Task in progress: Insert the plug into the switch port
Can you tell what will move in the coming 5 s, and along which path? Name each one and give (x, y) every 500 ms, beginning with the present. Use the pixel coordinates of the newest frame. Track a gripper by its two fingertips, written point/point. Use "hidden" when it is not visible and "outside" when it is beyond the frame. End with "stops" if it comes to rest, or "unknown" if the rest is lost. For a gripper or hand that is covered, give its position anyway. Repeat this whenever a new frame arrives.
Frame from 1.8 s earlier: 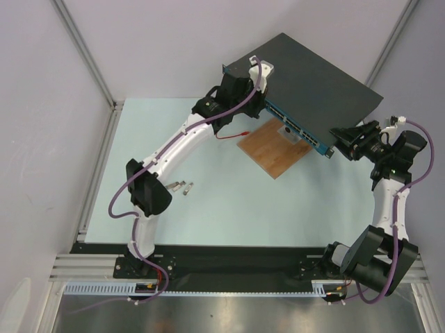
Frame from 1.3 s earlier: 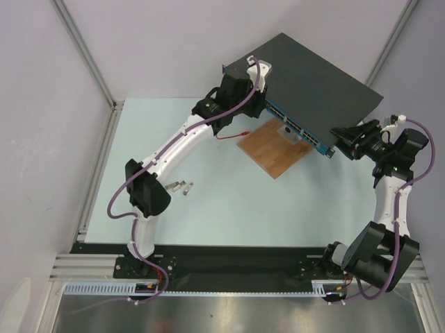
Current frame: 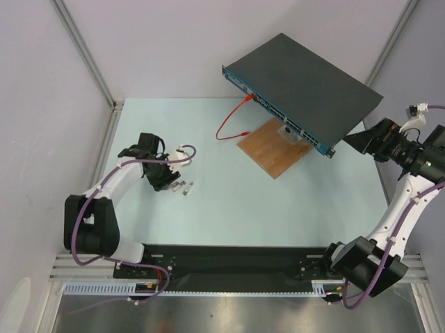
small silver plug module: (172, 185) hidden hidden hidden hidden hidden hidden (241, 144) stops
robot's left gripper: (161, 179)/(166, 188) (164, 183)/(168, 190) (169, 185)/(169, 187) (196, 142)/(197, 144) (232, 138)/(233, 140) (243, 140)/(243, 142) (230, 134)/(240, 154) (227, 137)/(235, 155) (232, 139)/(237, 151) (232, 139)/(238, 151) (237, 143)/(240, 149)
robot's right gripper: (345, 137)/(359, 144) (338, 139)/(355, 142) (329, 135)/(344, 137) (293, 122)/(302, 121) (256, 133)/(262, 131) (245, 138)/(248, 137) (247, 139)/(247, 139) (242, 144)/(242, 144) stops

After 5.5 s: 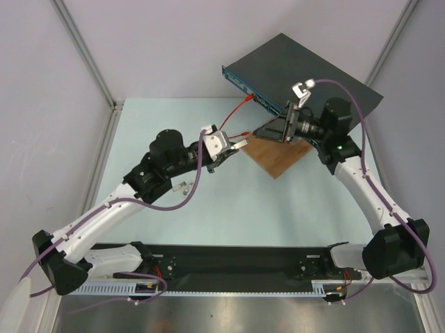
small silver plug module: (240, 144) (254, 127) (255, 114) (254, 112) (255, 110) (255, 107) stops
robot's left gripper: (236, 145)/(238, 148) (250, 128)/(252, 130) (251, 111)/(253, 113) (250, 114)/(252, 116) (250, 115)/(252, 117) (251, 111)/(252, 113) stops
robot's right gripper: (255, 131)/(257, 134) (338, 110)/(345, 118) (345, 133)/(350, 146) (330, 132)/(333, 144) (331, 132)/(330, 140) stops

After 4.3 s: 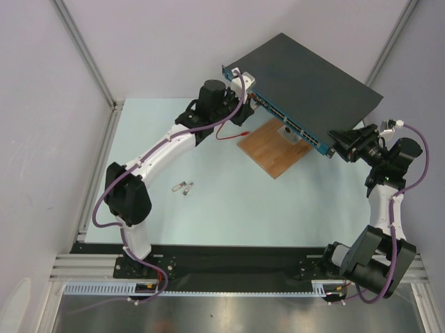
robot's left gripper: (252, 110)/(254, 112) (251, 109)/(253, 111) (251, 108)/(253, 110) (251, 108)/(253, 110) (254, 106)/(256, 108) (257, 104)/(259, 106) (248, 102)/(254, 107) (250, 108)/(250, 108) (254, 107)/(254, 107) (257, 104)/(257, 104) (259, 104)/(259, 104)

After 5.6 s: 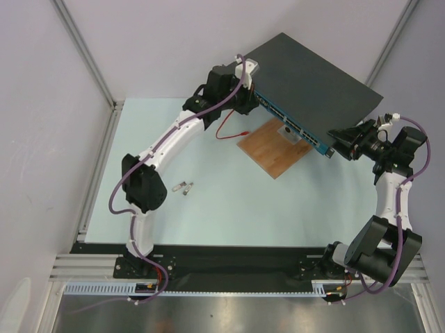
small silver plug module: (179, 187) (179, 187) (179, 187) (179, 187) (179, 187) (179, 187) (182, 183) (193, 161) (213, 129) (235, 125) (240, 125)
robot's left gripper: (259, 104)/(259, 104) (223, 109)/(227, 111) (173, 170)/(180, 179) (175, 176)/(179, 183) (179, 179)/(184, 188) (181, 179)/(186, 186) (184, 183)/(185, 185) (196, 148)/(197, 149) (212, 121)/(213, 122) (231, 114)/(231, 115) (234, 118)/(235, 119)
robot's right gripper: (329, 132)/(328, 141) (330, 133)/(331, 142) (340, 134)/(346, 146) (340, 139)/(351, 148) (341, 140)/(353, 149) (346, 140)/(358, 150) (349, 141)/(361, 151) (350, 128)/(365, 134) (284, 134)/(305, 118) (239, 145)/(257, 122) (236, 133)/(246, 119)

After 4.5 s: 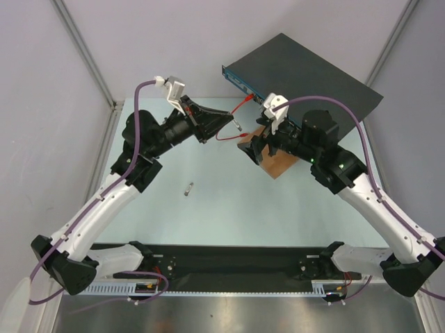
small silver plug module: (236, 124) (240, 126) (246, 137) (235, 183) (231, 178) (229, 176) (229, 176) (229, 175) (236, 158) (247, 127) (255, 116)
robot's left gripper: (231, 114)/(232, 115) (234, 118)/(235, 119) (215, 121)/(226, 131) (219, 154)/(227, 170) (218, 169)/(225, 185) (218, 170)/(224, 181) (223, 170)/(228, 181) (226, 176)/(227, 180) (227, 167)/(227, 167) (244, 129)/(245, 130) (251, 121)/(252, 121)
robot's right gripper: (239, 144)/(256, 121) (237, 131)/(245, 120) (251, 138)/(251, 137) (240, 174)/(240, 173) (236, 167)/(236, 166) (235, 164)/(235, 164) (234, 166)/(234, 165) (235, 165)/(235, 165) (251, 172)/(253, 150) (277, 136)/(302, 118) (343, 125)/(356, 136)

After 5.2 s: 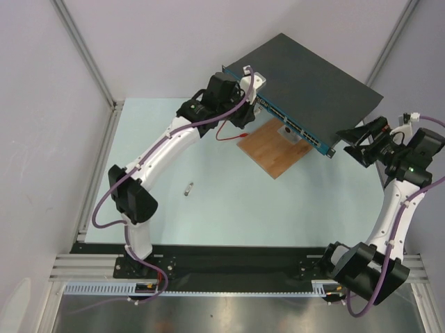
robot's left gripper: (253, 117)/(253, 118) (252, 115)/(253, 115) (253, 114)/(254, 114) (253, 113)/(254, 114) (254, 113)/(254, 113) (254, 113)/(255, 113) (259, 110)/(259, 111) (261, 108)/(262, 109) (258, 108)/(263, 113) (252, 106)/(253, 106) (255, 115)/(255, 115)
robot's right gripper: (339, 132)/(346, 147) (326, 132)/(330, 143) stops

